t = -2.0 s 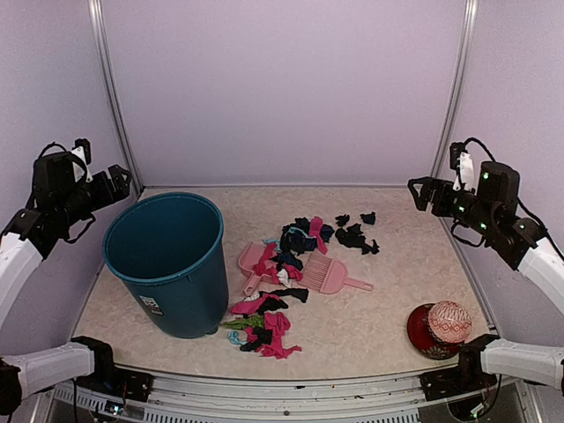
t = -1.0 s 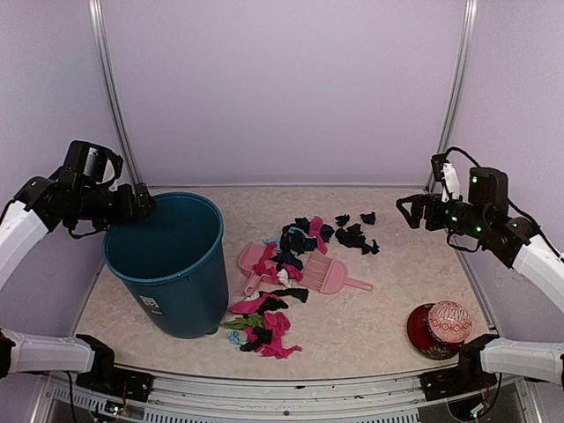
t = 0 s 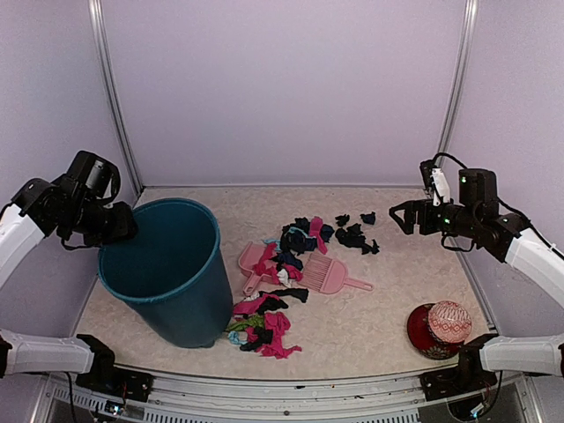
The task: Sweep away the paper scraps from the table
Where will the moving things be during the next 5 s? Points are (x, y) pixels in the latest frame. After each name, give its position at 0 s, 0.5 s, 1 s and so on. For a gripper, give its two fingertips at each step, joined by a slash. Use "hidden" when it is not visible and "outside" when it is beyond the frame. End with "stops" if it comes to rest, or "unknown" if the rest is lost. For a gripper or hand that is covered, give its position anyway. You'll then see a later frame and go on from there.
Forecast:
teal waste bin: (168, 271) (180, 257) (174, 249) (171, 220) (179, 172) (198, 161) (223, 159) (232, 168) (234, 175) (232, 179) (232, 180)
robot's left gripper: (119, 235)/(137, 230) (123, 232)/(129, 230) (120, 223)/(122, 222) (115, 199)/(117, 198) (125, 154)/(127, 153) (150, 142)/(152, 141) (182, 140)/(183, 139) (192, 147)/(193, 146) (192, 153)/(194, 152) (187, 150)/(201, 141) (164, 145)/(190, 127)
robot's right gripper: (390, 212)/(417, 207) (390, 213)/(416, 208) (390, 213)/(417, 208) (396, 209)/(424, 205) (402, 205)/(430, 202) (405, 208)/(433, 205) (406, 210)/(433, 208) (406, 210)/(433, 209) (405, 211)/(433, 210) stops

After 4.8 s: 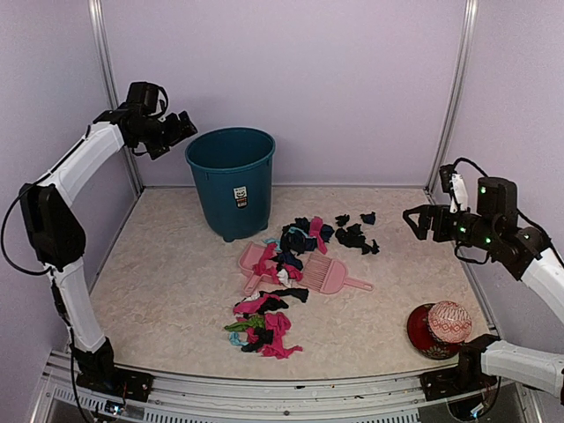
pink hand brush: (328, 275) (328, 275) (328, 275) (328, 275) (328, 275) (328, 275) (327, 276) (327, 277) (327, 277) (337, 271) (339, 245)
robot's left gripper: (171, 148)/(197, 131) (144, 158)/(172, 140) (159, 196)/(189, 187) (143, 199)/(176, 195) (138, 197)/(171, 193) (137, 196)/(170, 192) (135, 196)/(168, 192) (135, 196)/(168, 192) (136, 197)/(169, 192) (137, 198)/(170, 193) (151, 202)/(181, 193)
robot's right gripper: (404, 215)/(431, 213) (389, 230)/(413, 228) (368, 262)/(392, 259) (359, 278)/(383, 276) (350, 280)/(373, 275) (341, 290)/(363, 281) (334, 303)/(352, 291) (341, 304)/(352, 296) (346, 300)/(349, 298) (359, 297)/(363, 294) (364, 275)/(368, 272)

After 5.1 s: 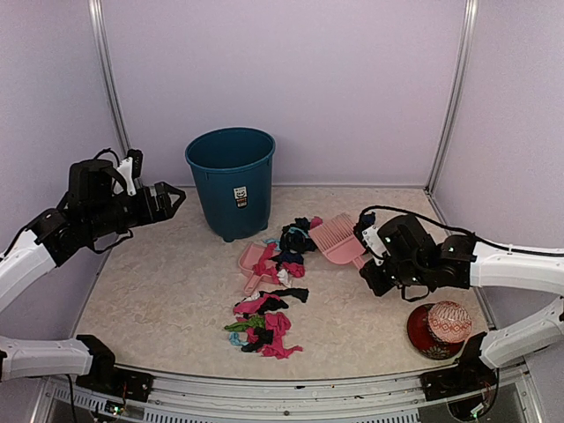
pink hand brush: (338, 241) (299, 260) (283, 275) (273, 278) (271, 276) (272, 274) (264, 265) (259, 259) (266, 253) (271, 248) (270, 242)
robot's left gripper: (155, 203)/(184, 195) (194, 232)/(213, 223) (229, 257)/(246, 251) (252, 271)/(268, 267) (261, 275)/(267, 273) (266, 275)/(266, 275) (258, 263)/(258, 263) (248, 263)/(248, 263) (254, 252)/(254, 252) (261, 250)/(261, 250) (261, 244)/(261, 244)
robot's right gripper: (363, 272)/(366, 269) (335, 284)/(337, 279) (323, 292)/(325, 286) (314, 292)/(315, 287) (312, 290)/(313, 284) (313, 288)/(315, 281) (331, 280)/(353, 242) (336, 269)/(352, 250) (326, 248)/(328, 242) (321, 239)/(316, 236) (317, 238)/(314, 238)

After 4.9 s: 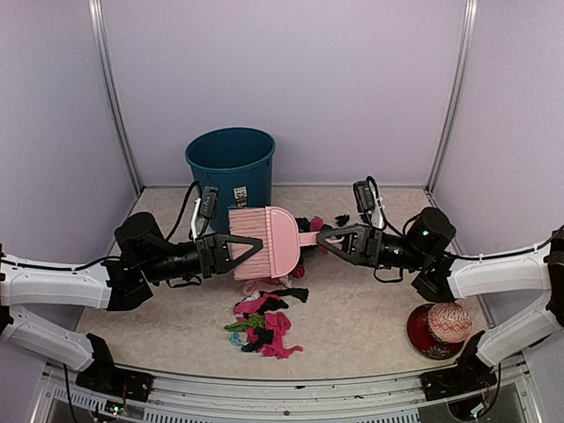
pink hand brush: (270, 242) (275, 241) (288, 236) (334, 226) (346, 238) (349, 239) (351, 240) (350, 240) (347, 242) (320, 262) (271, 324)
pink dustpan: (260, 266) (260, 266) (260, 266) (260, 266) (260, 266) (260, 266) (260, 266) (260, 265) (258, 264) (252, 263) (241, 264)
robot's left gripper: (261, 244)/(261, 244) (261, 243)/(261, 243) (255, 246)/(265, 246) (230, 269)/(257, 267) (230, 276)/(262, 278) (241, 280)/(268, 286) (241, 279)/(261, 285) (242, 281)/(254, 285) (244, 282)/(251, 285) (228, 277)/(236, 280) (211, 278)/(219, 282)
robot's right gripper: (317, 238)/(314, 238) (317, 236)/(316, 236) (332, 231)/(332, 231) (367, 226)/(368, 226) (372, 237)/(373, 237) (374, 237)/(374, 237) (375, 237)/(376, 237) (375, 238)/(376, 238) (374, 239)/(374, 238) (352, 251)/(352, 251) (299, 308)/(299, 308)

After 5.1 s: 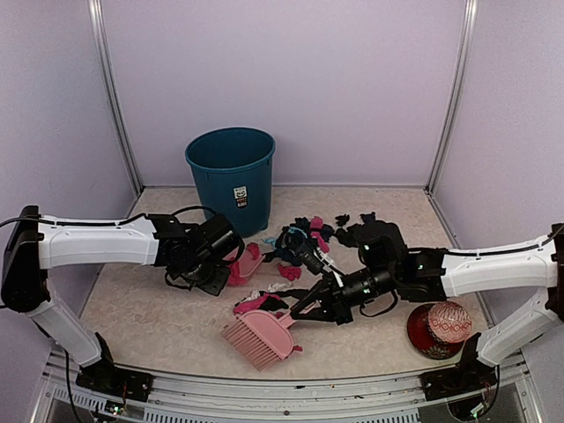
pink hand brush: (263, 337) (269, 321) (300, 273) (292, 252) (267, 251) (260, 268) (282, 250) (286, 230) (297, 243) (313, 242) (317, 245)
pink dustpan: (240, 264) (232, 268) (233, 269) (241, 273) (244, 280) (244, 286) (243, 288) (242, 291) (240, 311) (250, 320) (255, 322)
colourful paper scraps: (287, 278) (286, 271) (297, 256) (300, 258) (302, 259) stops
robot's left gripper: (209, 279)/(217, 283) (200, 282)/(208, 286) (199, 282)/(207, 286) (208, 287)/(215, 292) (214, 295)/(222, 300) (215, 299)/(222, 303) (211, 301)/(219, 305) (208, 303)/(216, 308) (205, 323)/(213, 328) (215, 334)/(223, 339) (211, 333)/(236, 347)
robot's right gripper: (293, 313)/(293, 312) (291, 302)/(291, 302) (322, 263)/(322, 262) (322, 243)/(323, 243) (293, 245)/(293, 245) (283, 257)/(284, 257) (305, 243)/(305, 243) (313, 222)/(314, 222) (319, 237)/(320, 237) (336, 237)/(336, 237) (338, 240)/(338, 239)

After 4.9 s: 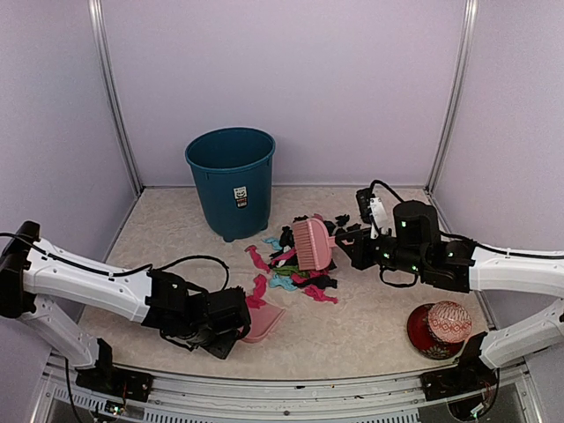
pink hand brush: (316, 244) (318, 248) (320, 251) (320, 255) (319, 258) (323, 254) (326, 249) (301, 244) (267, 254) (259, 267) (291, 259)
pink dustpan: (256, 323) (251, 319) (248, 316) (248, 316) (248, 316) (247, 315) (246, 313) (248, 308) (247, 307) (246, 306) (244, 302)
robot's left gripper: (214, 333)/(233, 345) (206, 338)/(234, 350) (211, 335)/(235, 343) (218, 333)/(235, 339) (216, 337)/(231, 344) (222, 337)/(229, 340) (220, 334)/(228, 338) (221, 328)/(230, 333) (220, 328)/(228, 332) (219, 325)/(227, 330) (215, 322)/(223, 326)
robot's right gripper: (338, 239)/(338, 239) (339, 246)/(340, 246) (342, 246)/(342, 245) (341, 251)/(342, 250) (339, 253)/(340, 253) (339, 253)/(340, 253) (348, 244)/(349, 244) (326, 221)/(327, 221) (291, 240)/(291, 240) (282, 260)/(282, 260) (309, 249)/(310, 249)

